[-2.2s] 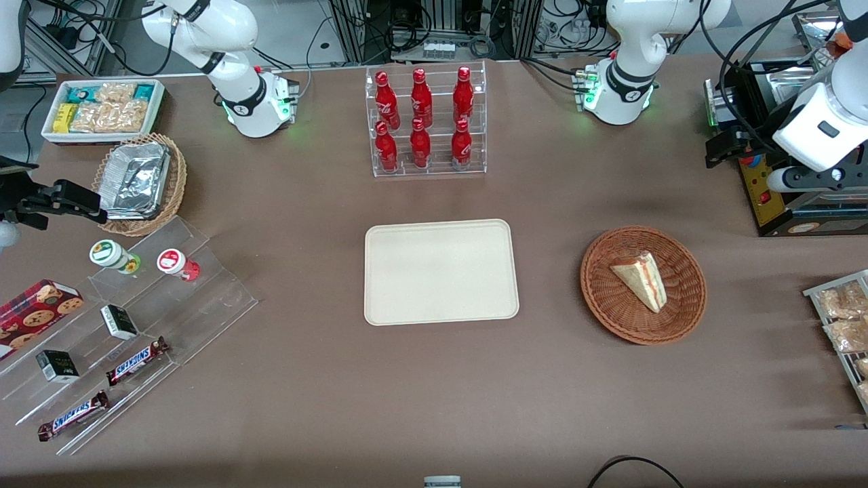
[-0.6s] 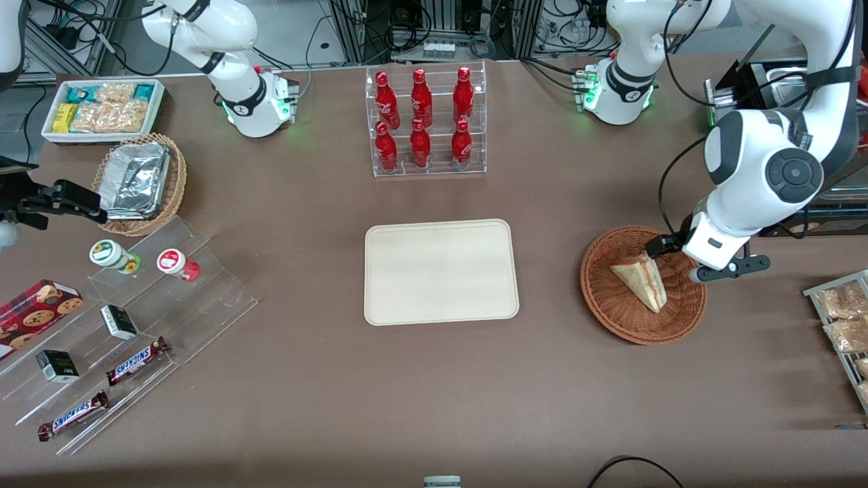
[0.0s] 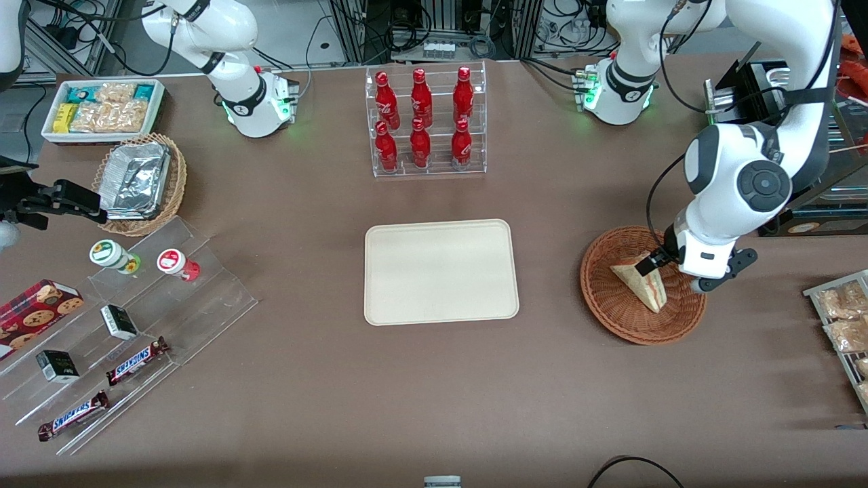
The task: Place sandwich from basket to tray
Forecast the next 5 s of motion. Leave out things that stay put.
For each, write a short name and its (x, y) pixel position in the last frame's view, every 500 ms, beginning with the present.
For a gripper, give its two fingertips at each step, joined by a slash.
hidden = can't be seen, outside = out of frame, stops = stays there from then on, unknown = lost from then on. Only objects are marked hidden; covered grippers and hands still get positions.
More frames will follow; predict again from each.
wrapped triangular sandwich: (643, 279) (643, 279) (643, 279) (643, 279) (642, 278) (600, 275) (558, 271) (502, 271) (458, 275) (448, 275) (444, 272)
gripper: (643, 270)/(675, 249) (638, 275)/(667, 252) (630, 279)/(658, 258) (627, 280)/(651, 261) (636, 271)/(646, 263) (625, 258)/(632, 255) (567, 250)/(574, 248) (492, 249)/(499, 249) (454, 259)/(460, 258) (443, 260)/(450, 260) (442, 259)/(448, 258)

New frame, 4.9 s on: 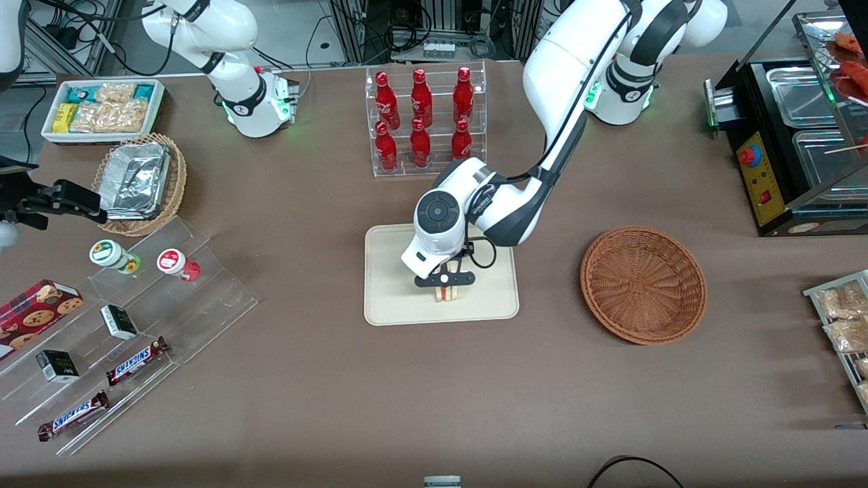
gripper: (442, 258)/(448, 258) (437, 258)/(443, 257) (424, 260)/(451, 257) (416, 252)/(455, 249) (450, 256)/(493, 258) (538, 256)/(585, 264) (569, 254)/(617, 260) (601, 235)/(652, 239) (636, 230)/(687, 234) (661, 211)/(713, 215) (693, 172)/(748, 176)

